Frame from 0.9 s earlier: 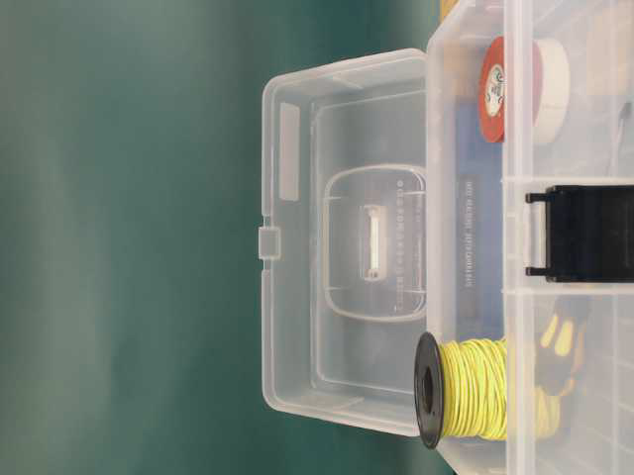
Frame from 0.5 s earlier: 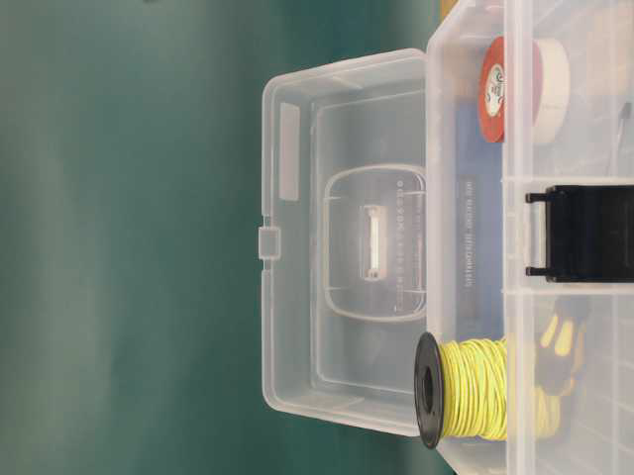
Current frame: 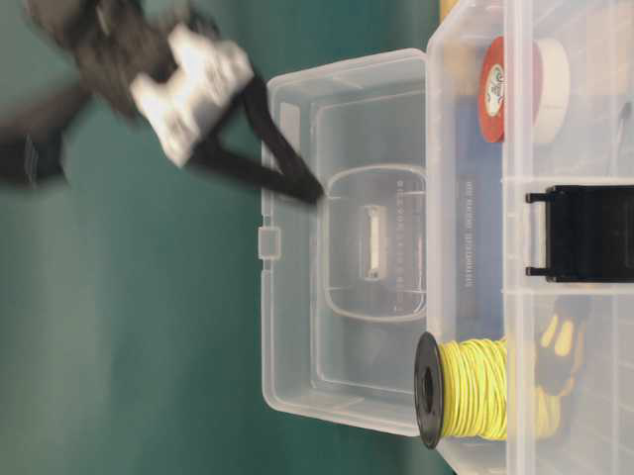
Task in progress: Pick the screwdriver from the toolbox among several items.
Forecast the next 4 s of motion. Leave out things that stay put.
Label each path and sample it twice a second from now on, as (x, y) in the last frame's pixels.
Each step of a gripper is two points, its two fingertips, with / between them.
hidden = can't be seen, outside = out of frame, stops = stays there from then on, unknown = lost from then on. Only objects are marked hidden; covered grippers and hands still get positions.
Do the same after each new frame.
yellow and black screwdriver: (582, 267) (582, 267) (482, 259) (381, 251) (408, 265) hidden hidden hidden hidden
robot gripper: (317, 203)/(323, 192) (516, 299)/(518, 287) (449, 293)/(455, 273) (381, 287)/(391, 258) (412, 316)/(424, 273) outside outside (370, 289)/(377, 271) (129, 86)/(138, 74)

